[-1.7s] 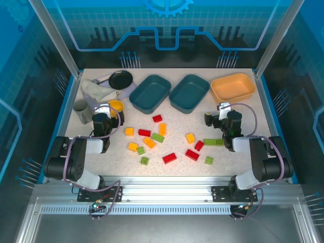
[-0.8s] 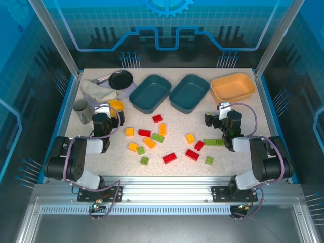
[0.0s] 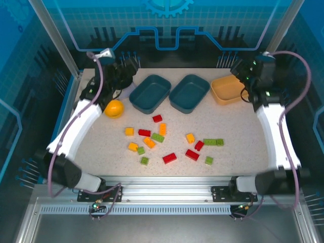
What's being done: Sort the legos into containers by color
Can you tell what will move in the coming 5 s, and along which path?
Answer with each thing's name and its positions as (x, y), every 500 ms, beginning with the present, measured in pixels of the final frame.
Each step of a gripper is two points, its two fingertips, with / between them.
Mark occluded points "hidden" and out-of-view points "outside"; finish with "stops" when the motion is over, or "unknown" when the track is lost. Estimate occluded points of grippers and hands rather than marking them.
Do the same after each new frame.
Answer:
teal plastic bin: (189, 94) (189, 94) (189, 94) (189, 94) (189, 94) (188, 93) (186, 92) (185, 95) (183, 97) stops
orange plastic bin: (233, 89) (233, 89) (233, 90) (232, 91) (225, 98) (217, 103) (213, 104) stops
robot's left gripper: (115, 71)/(132, 62) (139, 95)/(149, 89) (144, 96)/(153, 90) (145, 95)/(154, 90) (146, 97)/(150, 94) (153, 98)/(157, 96) (164, 94)/(167, 91) (157, 91)/(162, 87) (144, 101)/(148, 97) (148, 103)/(156, 97) (143, 126)/(154, 120)
robot's right gripper: (238, 65)/(250, 74) (222, 79)/(229, 86) (215, 76)/(221, 83) (216, 82)/(218, 84) (215, 94)/(216, 94) (195, 101)/(200, 104) (193, 95)/(199, 98) (197, 103)/(199, 103) (196, 106)/(198, 106) (197, 107)/(206, 108) (188, 135)/(199, 131)

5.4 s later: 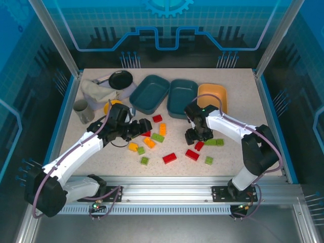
short red lego brick: (199, 146) (199, 146) (199, 145) (200, 145) (199, 142) (199, 142) (199, 142) (199, 142) (202, 131) (207, 112) (209, 106)
robot's left gripper: (139, 134)/(151, 128) (139, 135)/(151, 129) (139, 135)/(151, 131) (140, 136)/(152, 131) (146, 121)/(158, 116) (144, 125)/(155, 119) (142, 130)/(154, 125) (141, 132)/(153, 127) (141, 133)/(153, 127) (147, 122)/(159, 116) (150, 113)/(161, 108)
robot's right gripper: (191, 142)/(203, 139) (196, 145)/(208, 146) (194, 144)/(205, 148) (198, 145)/(201, 146) (207, 113)/(208, 114) (198, 133)/(208, 133) (196, 144)/(205, 144) (196, 144)/(203, 144) (198, 139)/(203, 139) (207, 104)/(211, 105) (204, 105)/(215, 107)

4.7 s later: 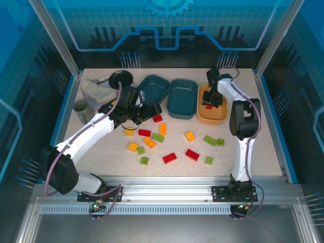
small yellow lego brick: (129, 132) (129, 132) (129, 132) (129, 132) (130, 132) (135, 123) (143, 110) (150, 96) hidden hidden hidden
small green lego brick: (220, 142) (220, 142) hidden hidden hidden hidden hidden (220, 142) (220, 142) (221, 142) (220, 135)
robot's left gripper: (149, 118)/(160, 112) (147, 112)/(159, 107) (125, 130)/(135, 120) (126, 138)/(131, 127) (128, 136)/(131, 129) (130, 125)/(133, 120) (144, 93)/(148, 89) (146, 99)/(155, 92) (156, 101)/(168, 94) (166, 120)/(180, 118) (167, 119)/(180, 117)
robot's right gripper: (206, 106)/(211, 107) (202, 102)/(213, 103) (172, 138)/(182, 130) (165, 140)/(175, 131) (166, 139)/(175, 130) (172, 126)/(184, 120) (181, 102)/(194, 102) (209, 116)/(222, 120) (221, 135)/(231, 146) (218, 137)/(222, 149) (220, 141)/(222, 146)

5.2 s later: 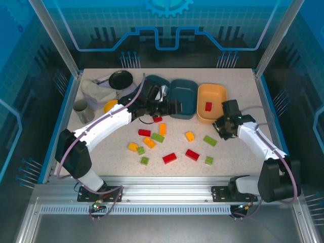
teal plastic bin: (149, 94) (149, 94) (149, 94) (150, 96) (150, 98) (150, 99) stops
small green lego brick: (219, 130) (186, 104) (186, 106) (186, 106) hidden hidden hidden hidden hidden hidden (188, 105)
small yellow lego brick: (133, 147) (133, 147) (133, 147) (133, 147) (133, 147) (133, 147) (133, 147) (132, 143) (133, 132) (147, 104) (150, 108)
robot's left gripper: (166, 112)/(180, 109) (139, 101)/(151, 93) (138, 99)/(148, 93) (154, 108)/(163, 102) (157, 112)/(167, 105) (143, 101)/(154, 95) (126, 148)/(137, 138) (131, 154)/(136, 145) (131, 129)/(134, 125) (145, 106)/(149, 103) (143, 108)/(155, 101)
robot's right gripper: (216, 127)/(219, 132) (183, 103)/(189, 106) (181, 102)/(191, 106) (197, 100)/(207, 105) (199, 101)/(209, 105) (193, 109)/(204, 110) (168, 132)/(178, 127) (163, 134)/(172, 127) (170, 120)/(180, 116) (184, 106)/(196, 106) (185, 134)/(197, 130)

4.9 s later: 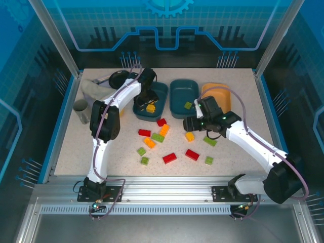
long red lego brick: (192, 155) (192, 155) (192, 156) (205, 131) (220, 113) stops
small green lego brick: (141, 151) (141, 151) (141, 151) (141, 151) (141, 151) (141, 151) (141, 151) (141, 151) (149, 141) (161, 124) (173, 107)
robot's left gripper: (143, 109)/(154, 103) (146, 114)/(161, 108) (146, 128)/(160, 123) (151, 123)/(165, 118) (167, 110)/(181, 106) (162, 121)/(176, 118) (138, 146)/(152, 141) (134, 153)/(145, 145) (137, 155)/(144, 149) (140, 142)/(144, 139) (168, 103)/(173, 101)
robot's right gripper: (186, 124)/(198, 123) (186, 157)/(197, 150) (188, 157)/(194, 153) (200, 130)/(206, 129) (218, 111)/(223, 112) (211, 103)/(222, 105) (186, 130)/(196, 127) (178, 137)/(186, 133) (175, 137)/(184, 134) (177, 129)/(185, 126) (200, 97)/(208, 102)

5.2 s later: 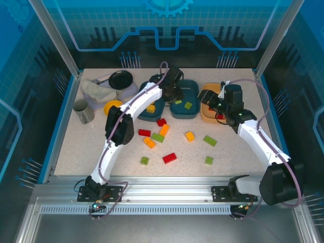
small green lego brick: (178, 101) (180, 108) stops
long red lego brick: (170, 158) (170, 158) (170, 158) (170, 158) hidden hidden hidden hidden (211, 94) (209, 96) (208, 97)
robot's left gripper: (175, 100)/(180, 99) (176, 103)/(185, 100) (169, 94)/(181, 90) (134, 127)/(148, 120) (121, 144)/(134, 136) (121, 144)/(134, 136) (128, 140)/(140, 133) (153, 114)/(165, 107) (159, 108)/(172, 103) (160, 121)/(172, 118) (158, 128)/(169, 129)
robot's right gripper: (201, 94)/(210, 100) (201, 99)/(211, 104) (189, 114)/(201, 114) (168, 159)/(176, 146) (171, 163)/(176, 148) (170, 151)/(174, 145) (177, 136)/(181, 133) (207, 95)/(212, 97) (207, 94)/(214, 98) (204, 92)/(214, 96) (192, 121)/(204, 124)

